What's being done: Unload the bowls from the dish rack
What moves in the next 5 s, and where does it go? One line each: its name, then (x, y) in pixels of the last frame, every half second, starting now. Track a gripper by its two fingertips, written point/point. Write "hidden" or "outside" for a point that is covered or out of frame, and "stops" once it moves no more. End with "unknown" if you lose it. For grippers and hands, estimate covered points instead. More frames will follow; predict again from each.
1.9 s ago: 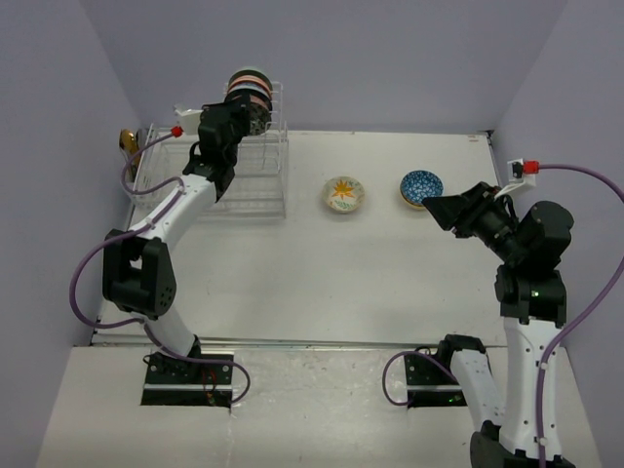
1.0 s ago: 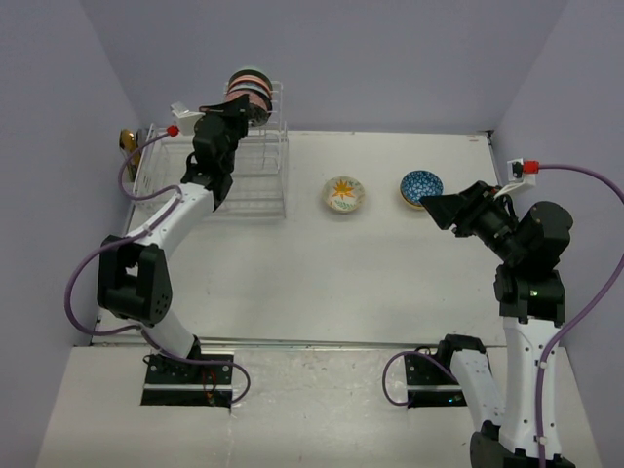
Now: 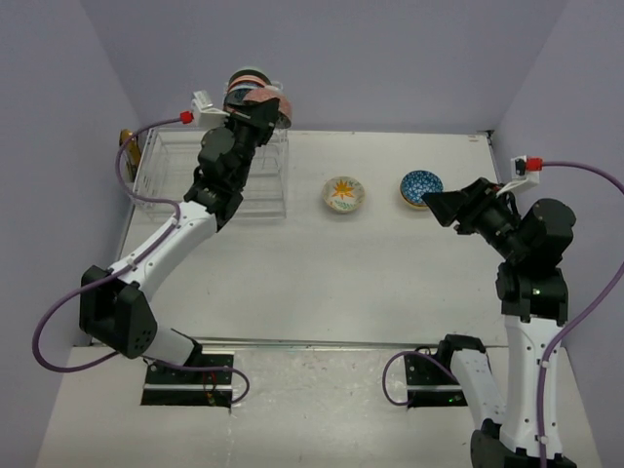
pink bowl with black floral interior: (267, 108) (317, 156) (354, 216) (351, 244) (351, 243) (349, 215) (349, 173) (346, 184) (343, 189) (341, 193) (340, 194)
robot's left gripper: (276, 100)/(277, 99) (345, 128)/(345, 128) (362, 237)/(362, 238) (357, 273)/(357, 273) (356, 274)/(357, 275) (333, 236)/(352, 270) (243, 219)/(284, 232) (226, 237)/(266, 249) (228, 245)/(267, 257) stops
robot's right gripper: (426, 194)/(439, 196) (429, 183)/(444, 185) (396, 193)/(413, 194) (370, 221)/(388, 219) (368, 248)/(372, 247) (370, 225)/(370, 225) (371, 177)/(371, 177) (364, 191)/(364, 191) (360, 193)/(361, 194) stops

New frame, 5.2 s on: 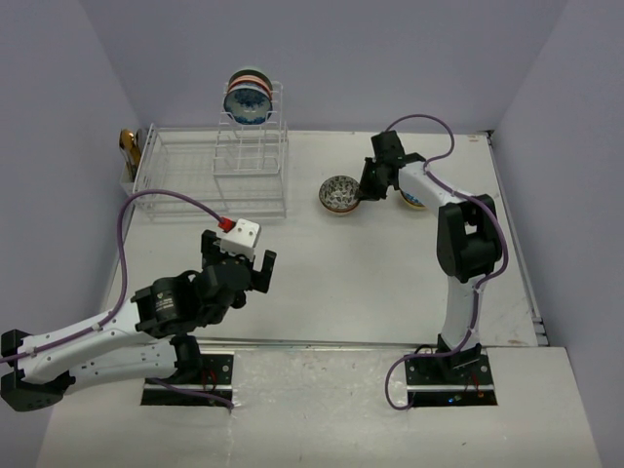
robot's left gripper: (230, 246)/(268, 259) (230, 246)/(269, 259) (233, 246)/(272, 260) (235, 248)/(273, 262) (237, 249)/(274, 263) (235, 249)/(273, 260) (244, 227)/(285, 232) (236, 202)/(278, 199) (229, 178)/(270, 167) (232, 132)/(249, 103) (251, 107)/(257, 73)
robot's right gripper: (357, 197)/(360, 198) (357, 197)/(360, 199) (356, 196)/(361, 198) (359, 197)/(362, 198) (361, 196)/(363, 196) (362, 196)/(362, 196) (361, 196)/(361, 196) (361, 198)/(361, 198) (359, 187)/(368, 190) (365, 176)/(379, 180) (370, 205)/(383, 205)

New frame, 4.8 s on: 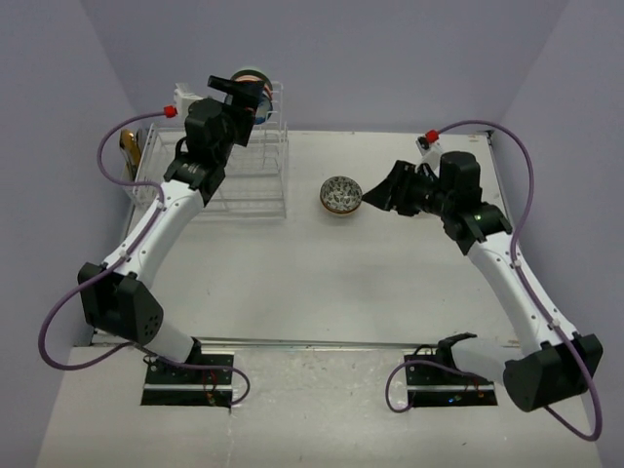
blue and white floral bowl: (248, 103) (248, 103) (248, 103) (248, 103) (248, 104) (248, 99) (244, 97) (266, 112) (311, 142) (348, 213) (348, 252)
robot's left gripper: (253, 116)/(262, 84) (246, 101)/(250, 67) (238, 97)/(240, 81) (242, 90)/(242, 86) (249, 88)/(249, 87) (250, 83)/(250, 83) (246, 86)/(246, 86) (244, 78)/(244, 77) (319, 117)/(319, 117) (357, 242)/(357, 243) (347, 283)/(347, 283)
robot's right gripper: (364, 196)/(378, 199) (375, 207)/(388, 206) (377, 210)/(390, 208) (378, 212)/(391, 209) (378, 213)/(391, 210) (378, 213)/(392, 210) (378, 213)/(391, 210) (377, 210)/(391, 208) (389, 192)/(405, 192) (393, 189)/(413, 190) (363, 238)/(384, 235)

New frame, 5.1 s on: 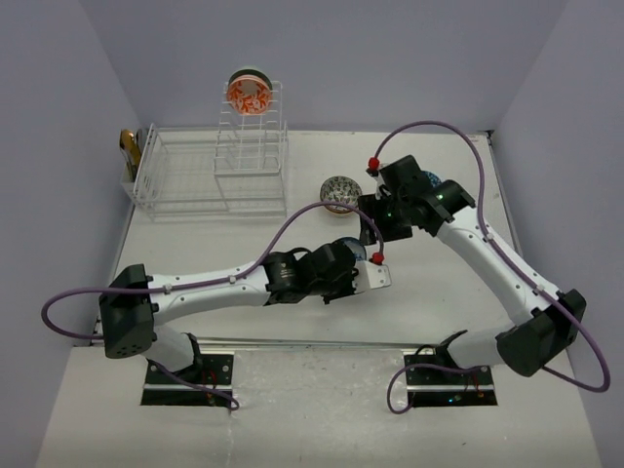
blue and white floral bowl: (347, 256) (351, 259) (341, 246) (354, 187) (349, 183) (343, 185) (339, 189) stops
robot's left gripper: (348, 284)/(348, 284) (350, 287)/(350, 287) (338, 249)/(350, 286) (250, 219)/(291, 232) (216, 237)/(257, 246) (223, 240)/(263, 251) (220, 240)/(261, 250) (221, 240)/(262, 251) (225, 241)/(264, 253) (225, 241)/(265, 253) (223, 231)/(265, 232)
robot's right gripper: (362, 242)/(382, 238) (366, 252)/(367, 252) (363, 241)/(363, 241) (376, 187)/(376, 187) (367, 189)/(368, 189) (362, 190)/(363, 190) (357, 191)/(360, 192) (355, 191)/(360, 193) (359, 191)/(361, 192) (360, 196)/(361, 197) (359, 191)/(367, 193)

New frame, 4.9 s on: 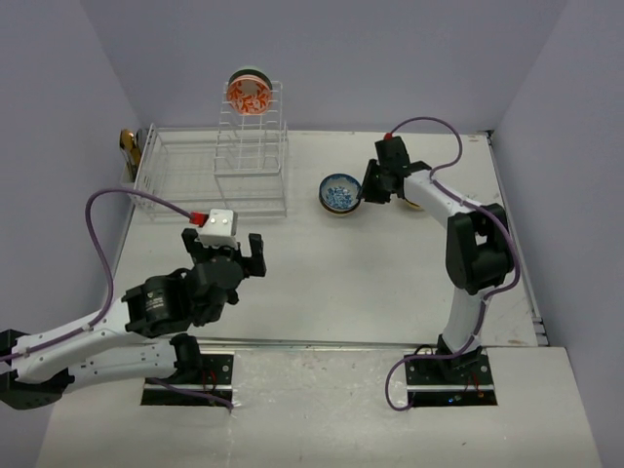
orange patterned bowl: (249, 95) (249, 95) (249, 95) (249, 95) (249, 95) (249, 95) (249, 94) (246, 89) (243, 84) (247, 72) (307, 112)
robot's left gripper: (219, 238)/(261, 241) (233, 151)/(268, 134) (252, 112)/(265, 81) (243, 88)/(248, 54) (246, 94)/(249, 71) (247, 78)/(247, 75) (249, 77)/(249, 76) (246, 74)/(246, 73) (243, 69)/(243, 68) (251, 60)/(251, 59) (307, 70)/(308, 70)
robot's right gripper: (359, 196)/(365, 199) (369, 152)/(386, 158) (373, 192)/(391, 196) (376, 204)/(391, 205) (377, 205)/(392, 205) (379, 206)/(395, 206) (384, 205)/(400, 205) (384, 205)/(400, 205) (382, 204)/(398, 204) (384, 197)/(401, 198) (397, 191)/(415, 192)

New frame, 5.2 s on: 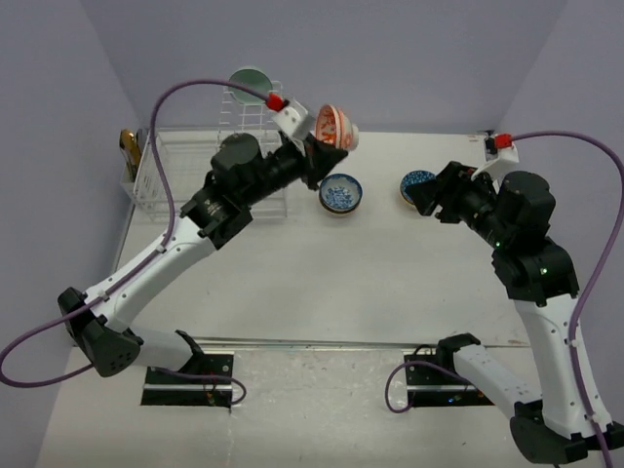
orange patterned bowl: (335, 131) (342, 258) (347, 266) (349, 266) (362, 231) (415, 188) (429, 175) (425, 179) (422, 185) stops
robot's left gripper: (345, 150)/(346, 151) (345, 280)/(346, 281) (349, 291)/(349, 292) (352, 290)/(353, 290) (337, 253)/(354, 287) (259, 239)/(296, 257) (238, 253)/(274, 272) (246, 257)/(281, 277) stops
robot's right gripper: (409, 187)/(429, 189) (374, 211)/(393, 211) (360, 258)/(372, 256) (365, 264)/(365, 264) (379, 236)/(379, 236) (447, 195)/(447, 195) (444, 186)/(444, 186) (440, 187)/(441, 187) (436, 193)/(439, 195) (433, 190)/(439, 196) (438, 193)/(445, 200)

